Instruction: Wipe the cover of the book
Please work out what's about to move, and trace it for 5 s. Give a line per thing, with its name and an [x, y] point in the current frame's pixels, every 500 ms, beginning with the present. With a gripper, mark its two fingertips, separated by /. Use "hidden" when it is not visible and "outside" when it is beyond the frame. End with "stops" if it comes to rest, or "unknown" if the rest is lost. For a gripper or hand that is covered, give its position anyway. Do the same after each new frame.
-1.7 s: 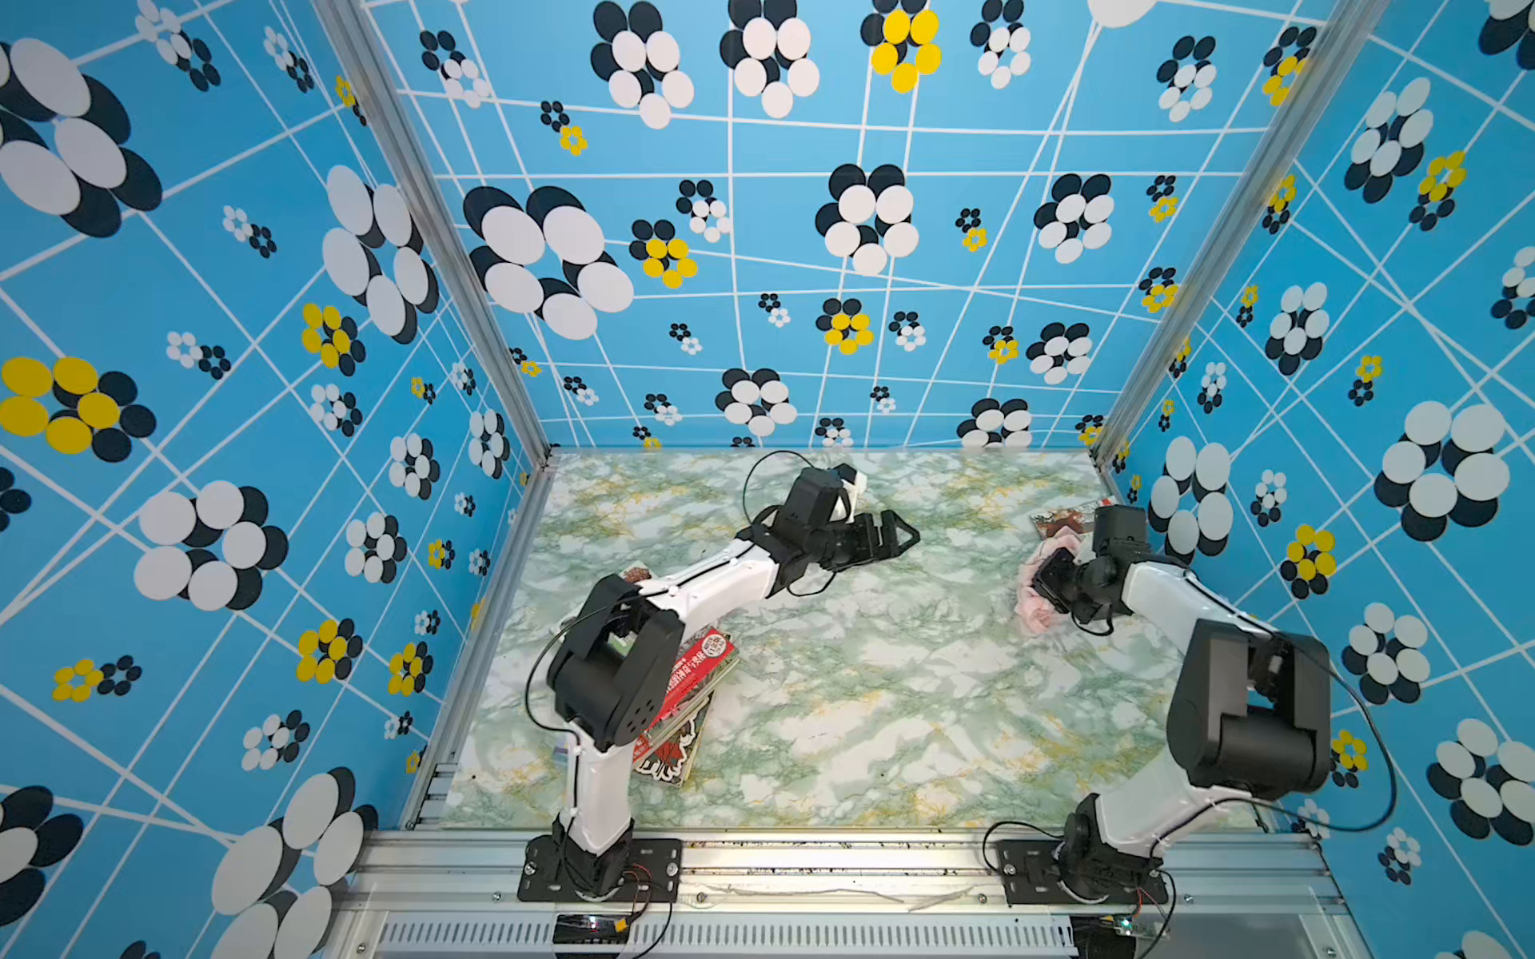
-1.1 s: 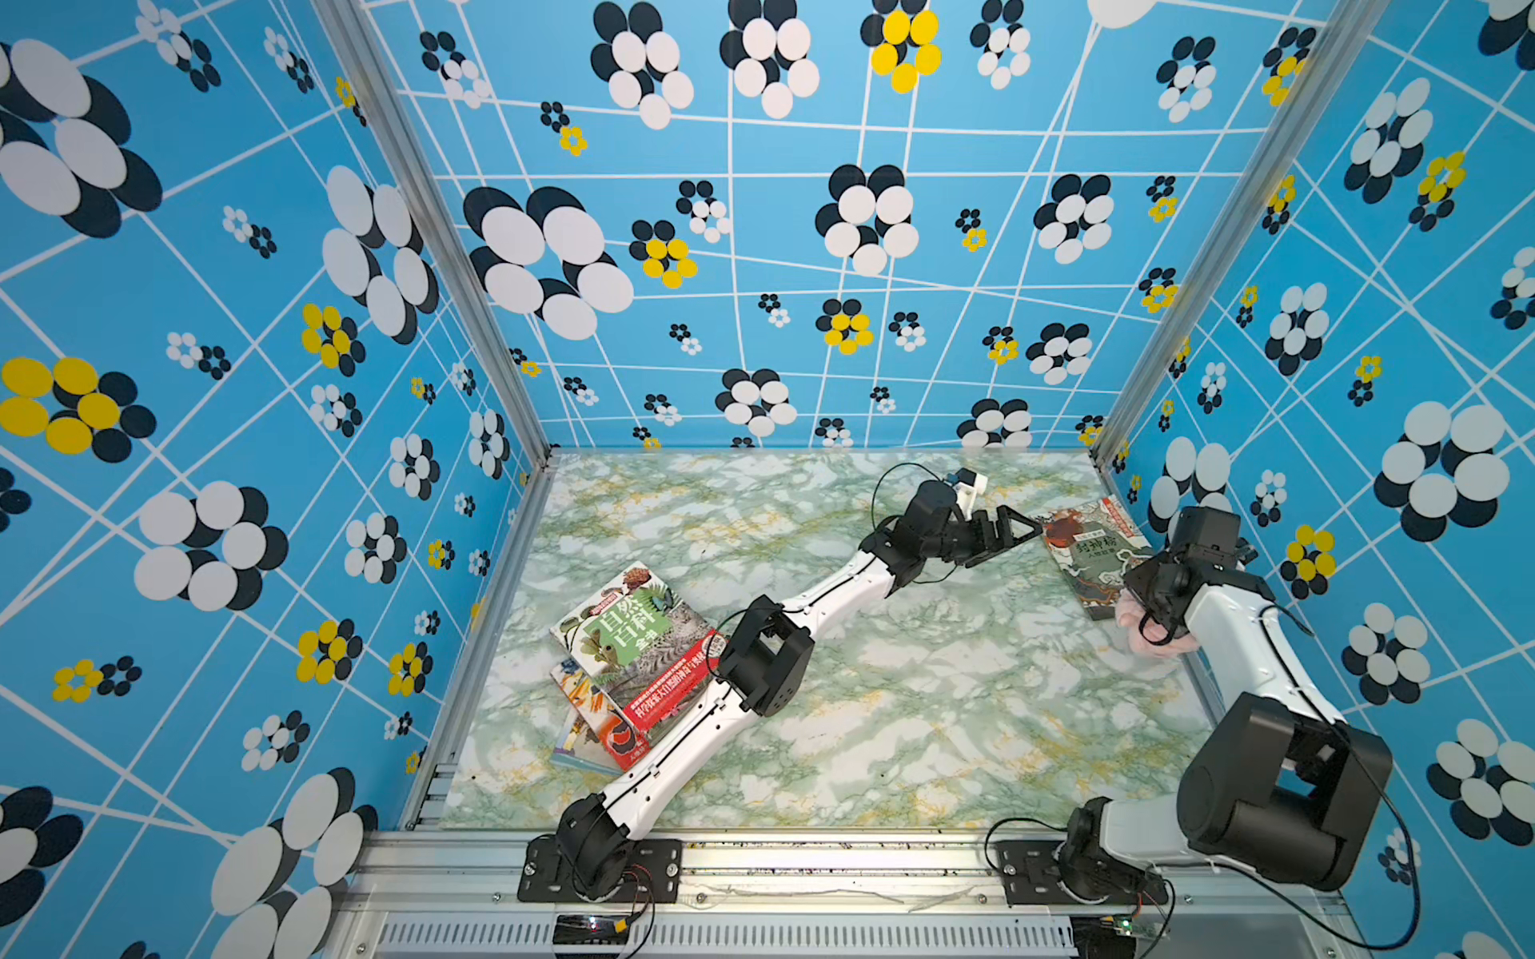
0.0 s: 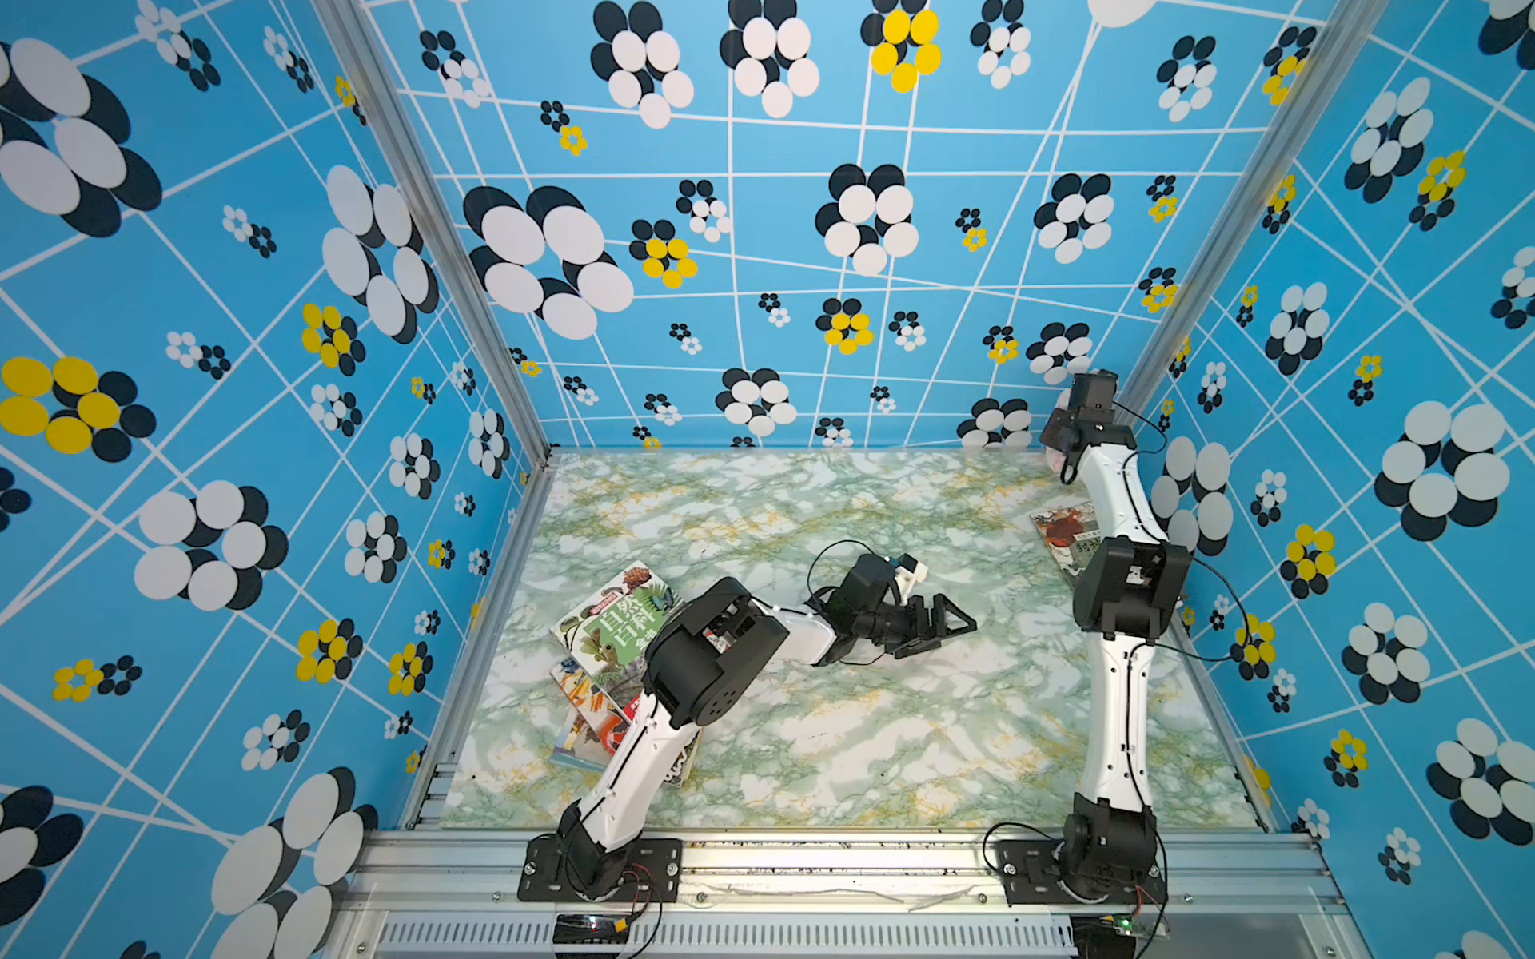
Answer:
dark illustrated book: [1098, 556] [1093, 590] [1087, 624] [1089, 630] [1092, 632] [1096, 632] [1099, 631] [1099, 631] [1090, 631] [1071, 640] [983, 640]
pink cloth: [1070, 439] [1053, 494] [1036, 549] [1056, 584] [1085, 619] [1102, 629] [1113, 621] [1113, 616] [1087, 616] [1083, 613] [1014, 606]
robot's left gripper: [943, 643]/[976, 626] [939, 643]/[974, 631] [943, 649]/[980, 636] [978, 647]/[1018, 634] [993, 662]/[1038, 645] [1008, 651]/[1054, 633] [1013, 644]/[1064, 630] [1022, 638]/[1071, 618] [1027, 631]/[1050, 621] [1006, 602]/[1009, 600] [921, 593]/[924, 592]
robot's right gripper: [1070, 431]/[1076, 434] [1103, 509]/[1108, 512] [1041, 555]/[1046, 560] [1147, 562]/[1152, 568] [1102, 623]/[1107, 629] [1071, 630]/[1075, 636] [1139, 574]/[1145, 579] [1105, 610]/[1109, 615] [1080, 619]/[1083, 625] [1085, 626]/[1089, 632] [1019, 600]/[1025, 604]

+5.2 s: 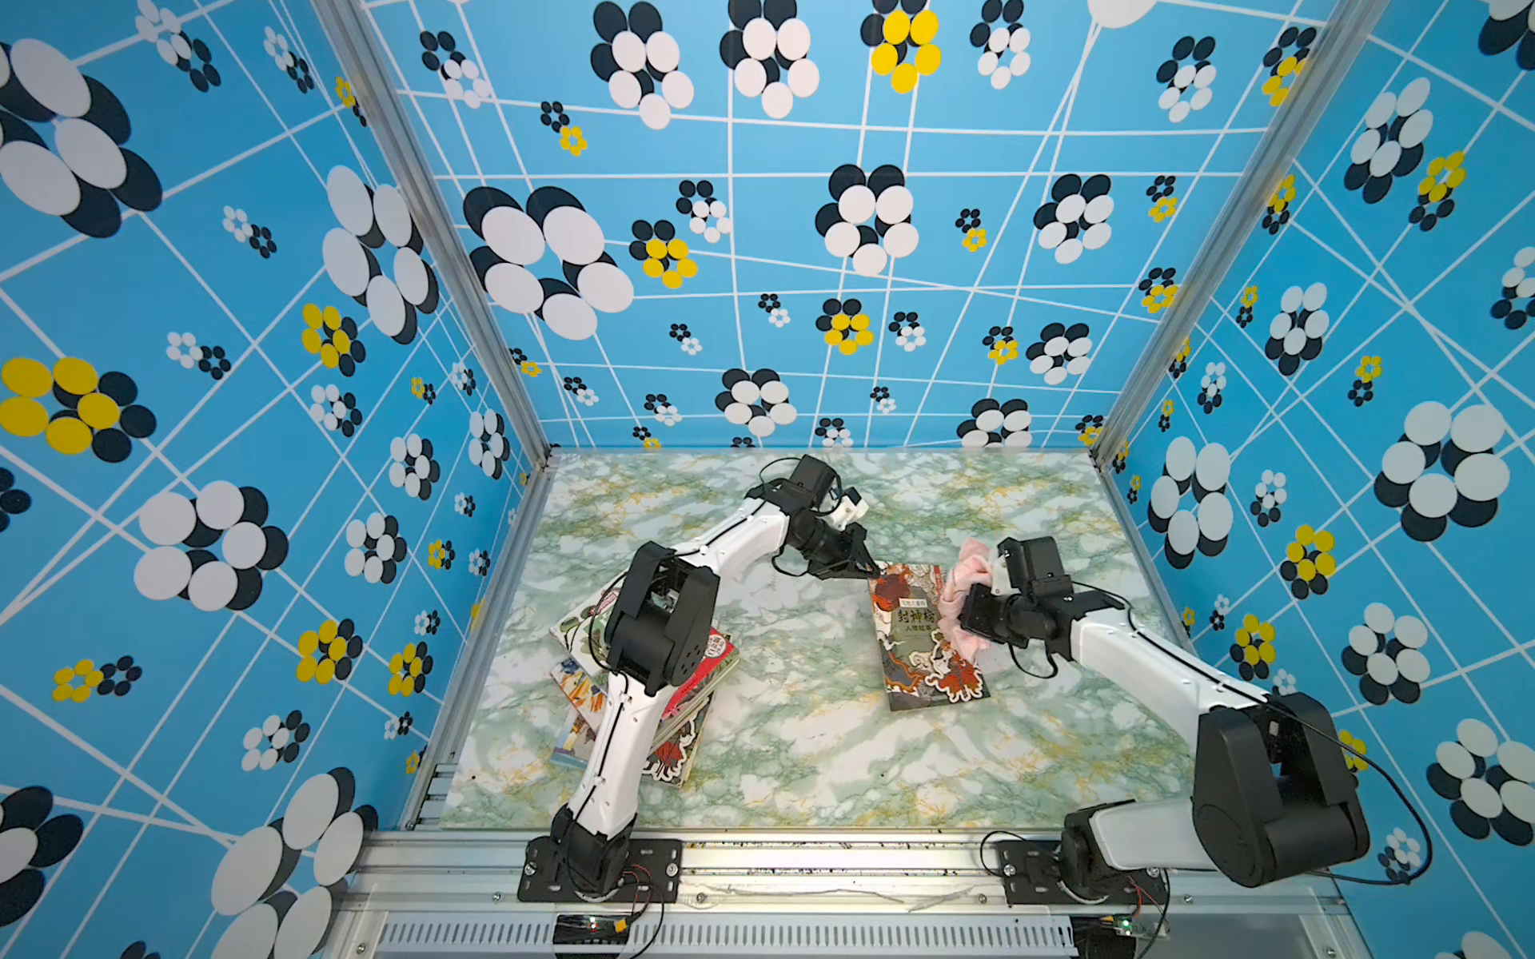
dark illustrated book: [926, 635] [878, 673] [868, 681] [878, 678] [878, 678] [879, 677] [880, 674] [879, 672] stops
pink cloth: [967, 602] [901, 620] [841, 623] [909, 611] [875, 630] [856, 647] [854, 663] [867, 676] [881, 688] stops
robot's left gripper: [879, 576]/[881, 575] [822, 620]/[825, 620] stops
robot's right gripper: [960, 614]/[966, 616] [870, 647]/[875, 649] [828, 638]/[831, 640] [893, 630]/[898, 634] [869, 657]/[874, 659] [820, 689]/[825, 690] [863, 683]/[868, 685] [896, 687]/[901, 689] [835, 728]/[841, 728] [849, 732]/[855, 733] [887, 728]/[892, 730]

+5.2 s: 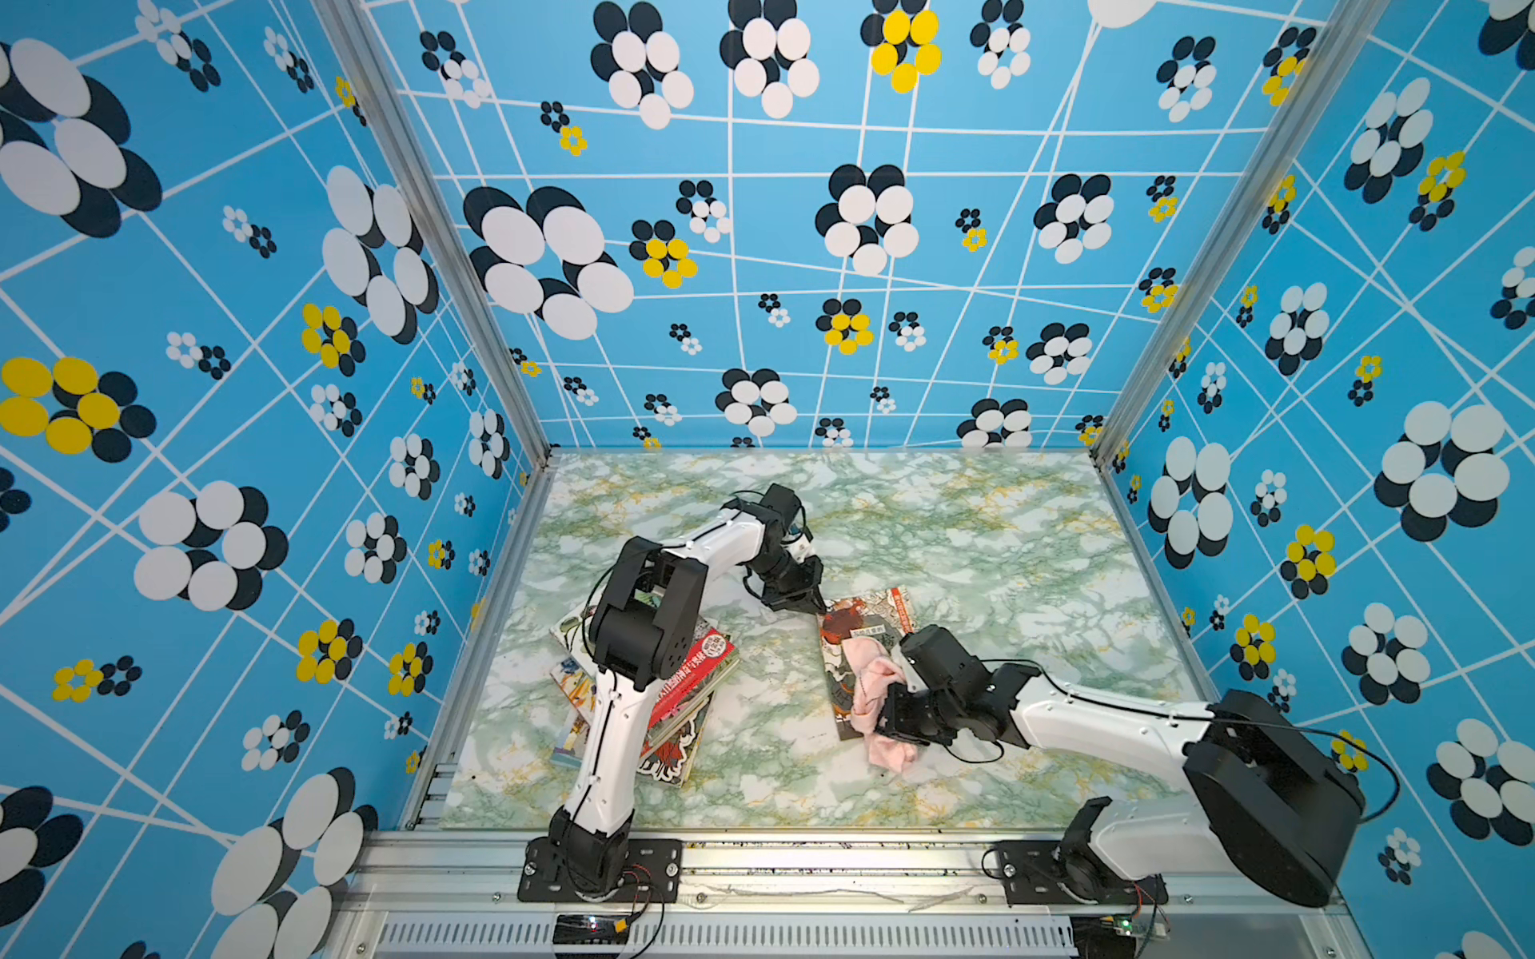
pink cloth: [878, 700] [871, 698] [948, 668] [936, 630] [913, 592] [924, 604] [919, 640] [913, 670] [901, 633] [906, 625] [921, 669]
robot's left gripper: [823, 613]/[826, 612] [821, 611]/[823, 610] [803, 601]/[822, 599] [780, 628]/[826, 610] [807, 680]/[845, 664] [820, 681]/[853, 664] [826, 679]/[851, 664] [841, 674]/[845, 671] stops
robot's right gripper: [874, 727]/[880, 729] [873, 719]/[878, 722] [965, 699]/[970, 704] [920, 659]/[926, 661] [899, 612]/[904, 612] [929, 603]/[934, 602] [917, 690]/[923, 691] [918, 700]/[924, 702] [895, 656]/[901, 659] [898, 637]/[903, 639] [938, 720]/[944, 723]

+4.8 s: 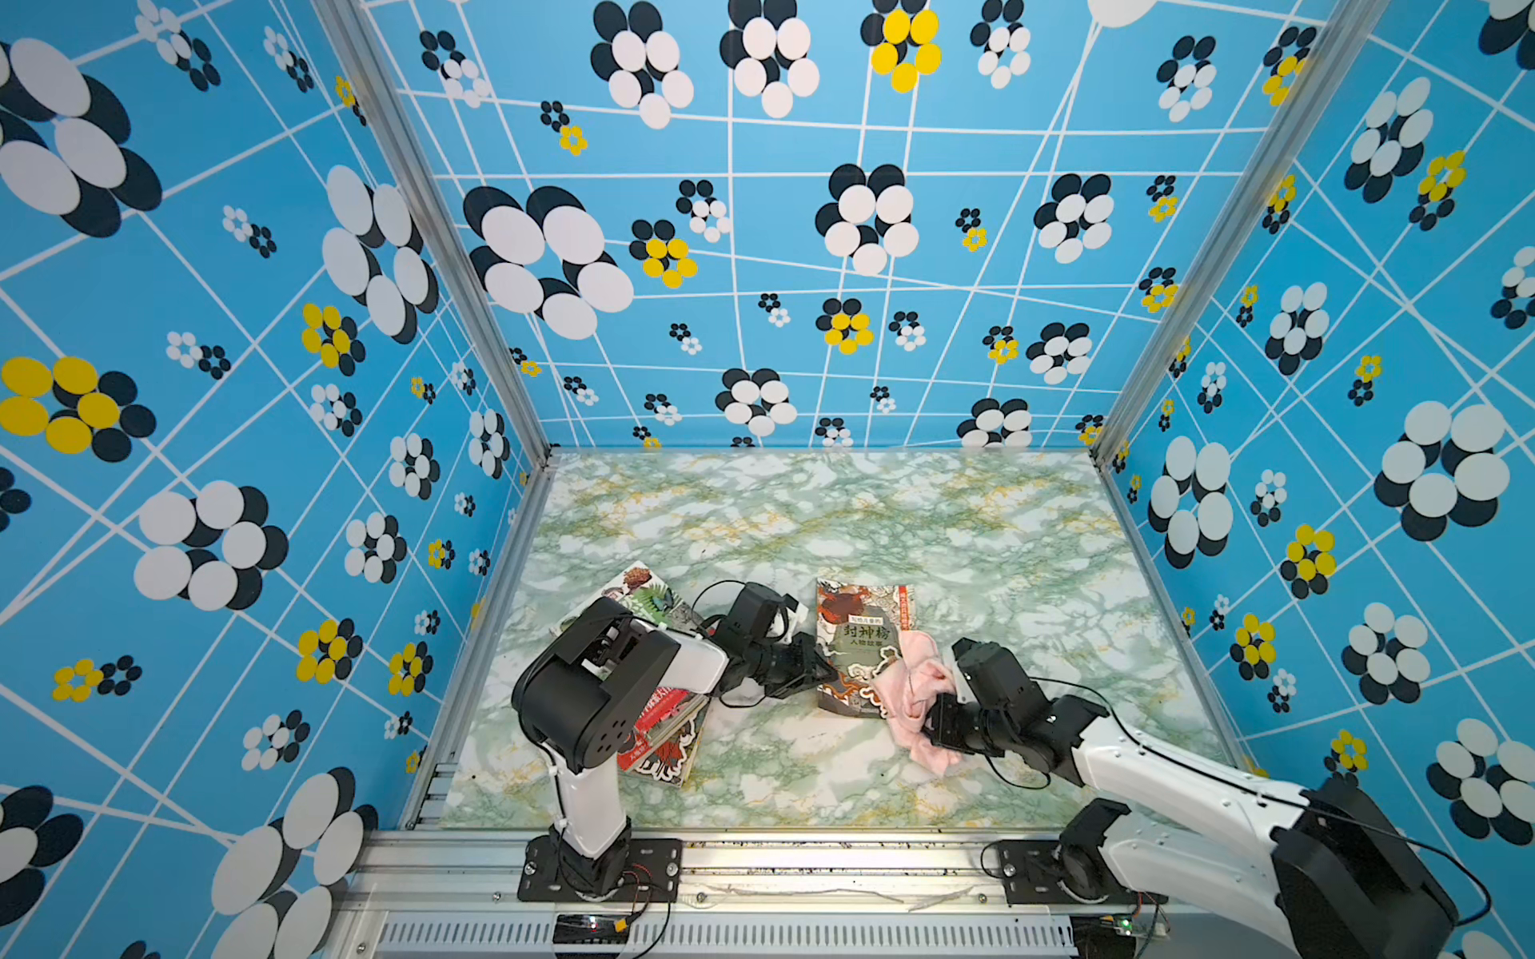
dark illustrated book: [866, 647] [871, 652] [875, 653] [880, 660] [888, 681] [887, 667] [875, 647] [883, 652] [895, 674] [897, 685] [887, 671]
pink cloth: [919, 700] [923, 623] [871, 598] [832, 585] [841, 608] [848, 586] [844, 652] [825, 566] [832, 592] [917, 589] [847, 623]
robot's left gripper: [834, 677]/[836, 676] [834, 680]/[836, 678] [838, 684]/[840, 683] [842, 687]/[844, 686] [849, 704]/[851, 703] [848, 690]/[850, 689] [843, 676]/[845, 675] [849, 679]/[851, 678] [856, 694]/[858, 693] [848, 688]/[850, 687] [845, 679]/[847, 677]
robot's right gripper: [920, 724]/[926, 725] [920, 655]/[926, 657] [905, 605]/[910, 607] [810, 594]/[815, 596] [833, 648]/[838, 649] [844, 598]/[849, 599] [841, 679]/[846, 679] [816, 586]/[821, 587] [833, 613]/[837, 614] [934, 599]/[938, 602] [838, 643]/[843, 643]

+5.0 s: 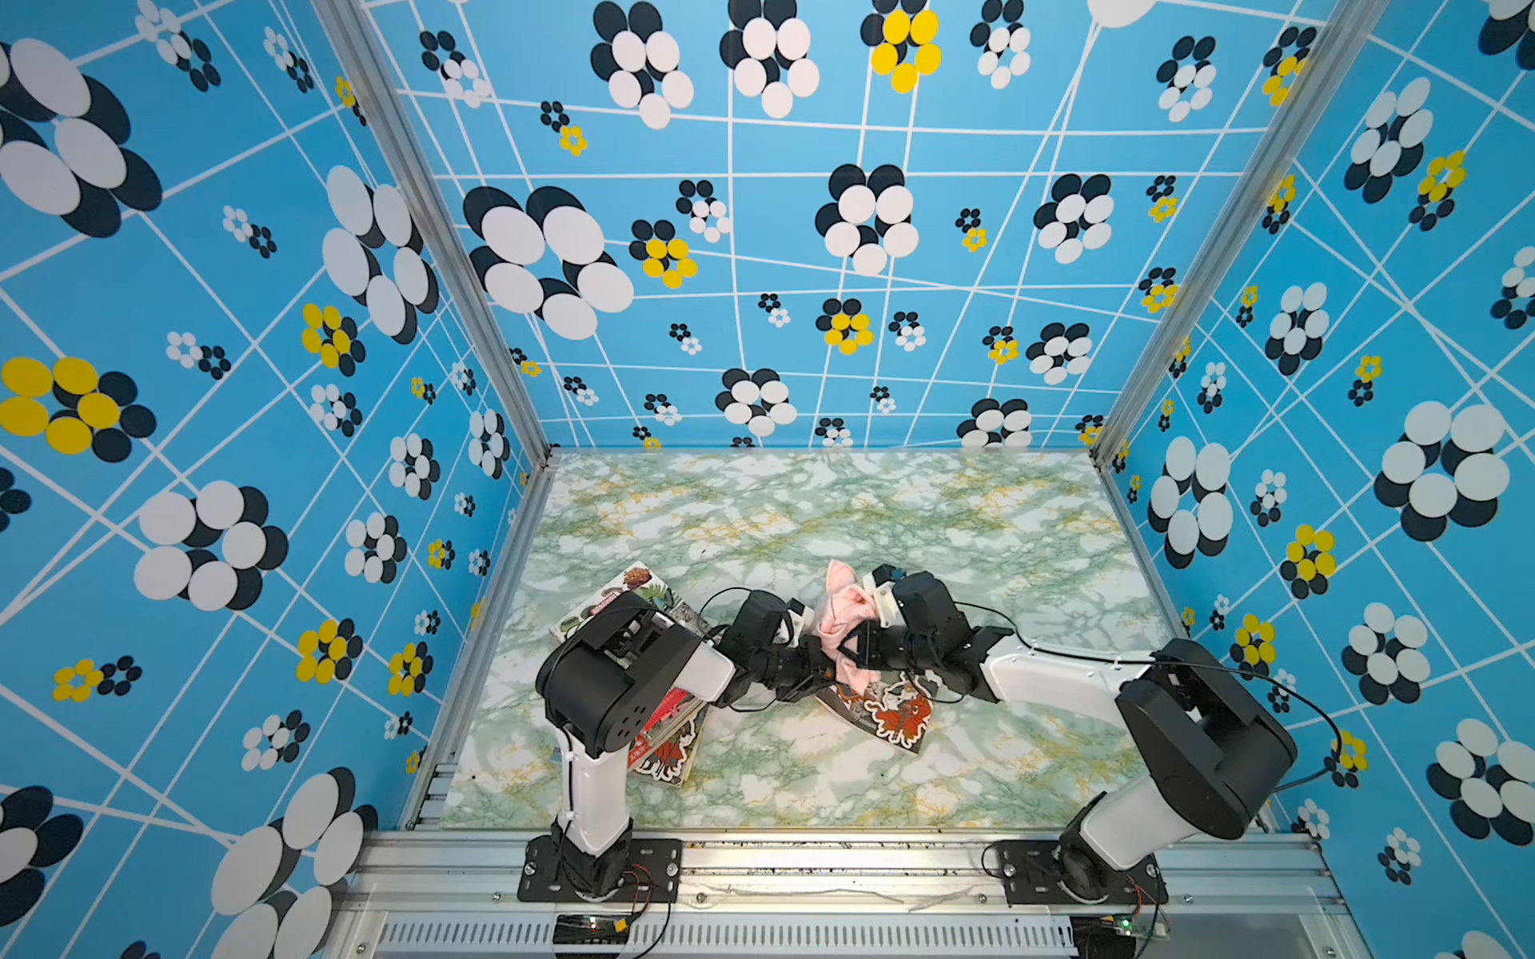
dark illustrated book: [887, 671] [883, 659] [868, 657] [788, 607] [725, 576] [702, 605] [679, 634] [662, 655] stops
pink cloth: [847, 623] [844, 590] [921, 604] [918, 601] [907, 593] [862, 561] [817, 529] [799, 491] [820, 470] [807, 492] [756, 504]
robot's left gripper: [845, 679]/[847, 677] [837, 671]/[839, 670] [828, 666]/[830, 665] [806, 629]/[809, 628] [681, 606]/[683, 604] [622, 705]/[636, 666] [609, 681]/[638, 625] [723, 578]/[772, 567] [811, 481]/[848, 490] [783, 461]/[785, 461] [714, 448]/[730, 444]
robot's right gripper: [838, 643]/[843, 643] [837, 606]/[842, 607] [912, 623]/[917, 626] [951, 614]/[955, 618] [890, 598]/[895, 600] [809, 485]/[815, 485] [751, 515]/[791, 500] [792, 458]/[811, 467] [806, 427]/[798, 451] [870, 426]/[870, 450] [908, 491]/[943, 509]

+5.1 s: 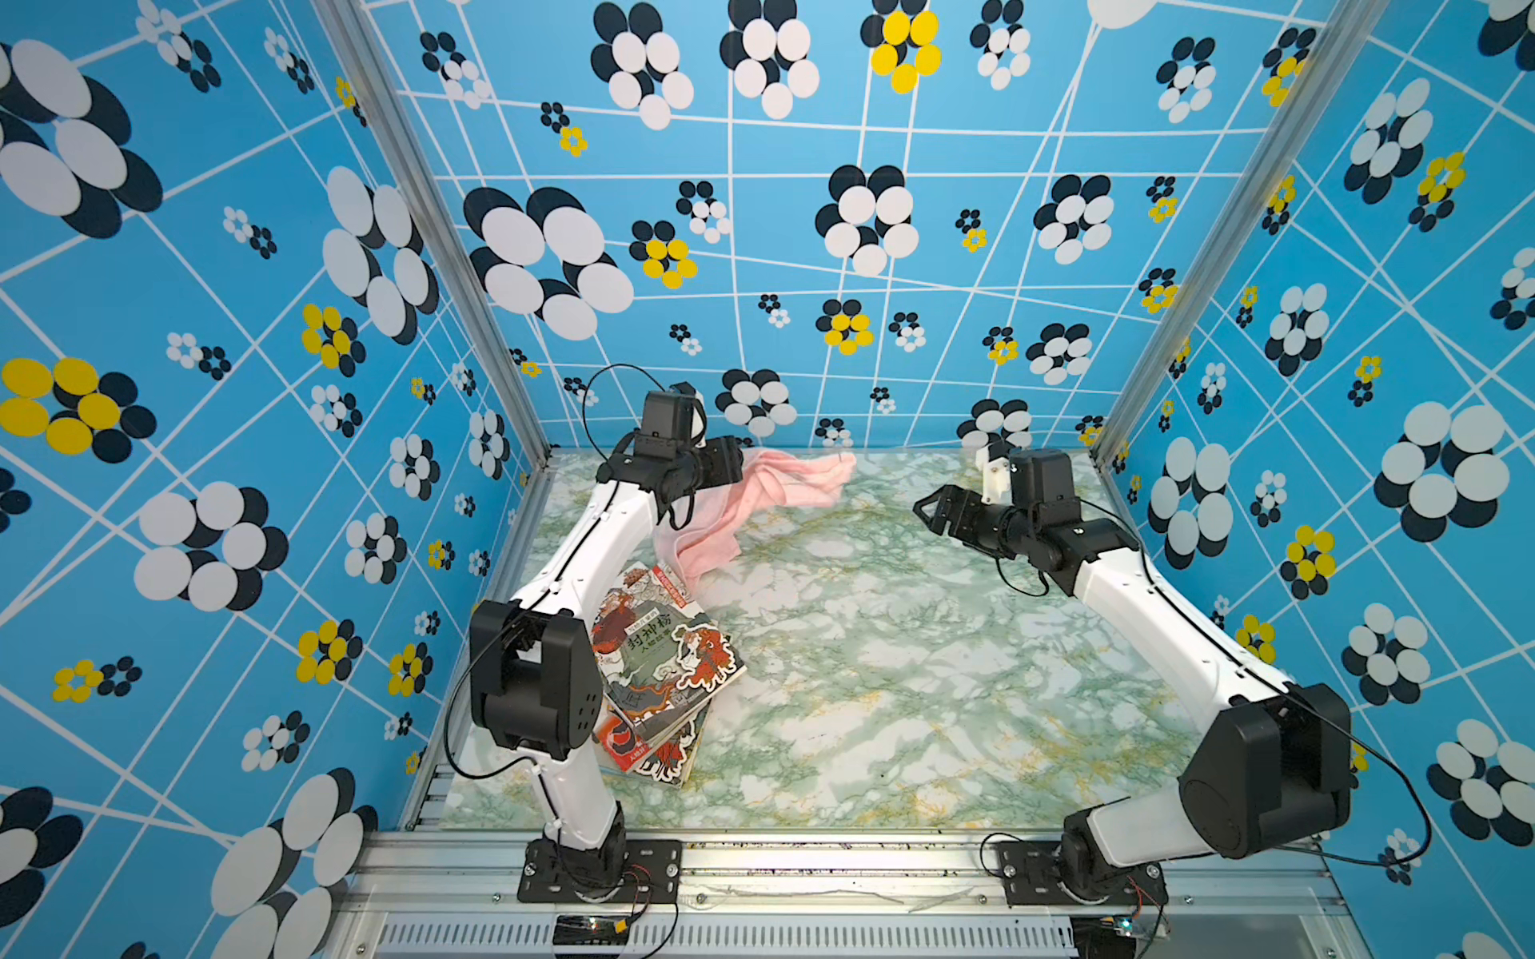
pink cloth: [744, 506] [790, 534] [837, 563] [847, 566] [851, 566] [855, 570] [860, 575] [856, 579] [837, 582] stops
robot's left gripper: [704, 463]/[742, 455] [727, 513]/[777, 506] [892, 578]/[931, 601] [942, 564]/[951, 570] [901, 543]/[902, 544] [921, 552]/[949, 568] [947, 543]/[948, 544] [840, 558]/[842, 558] [793, 538]/[849, 549] [626, 562]/[690, 561] [550, 618]/[612, 599]
robot's right gripper: [916, 505]/[954, 523] [923, 527]/[966, 540] [915, 515]/[952, 531] [910, 499]/[938, 522] [936, 483]/[960, 509] [934, 477]/[952, 504] [931, 482]/[945, 511] [984, 483]/[1032, 511] [982, 537]/[1036, 557] [986, 571]/[1042, 583] [1014, 589]/[1075, 601]

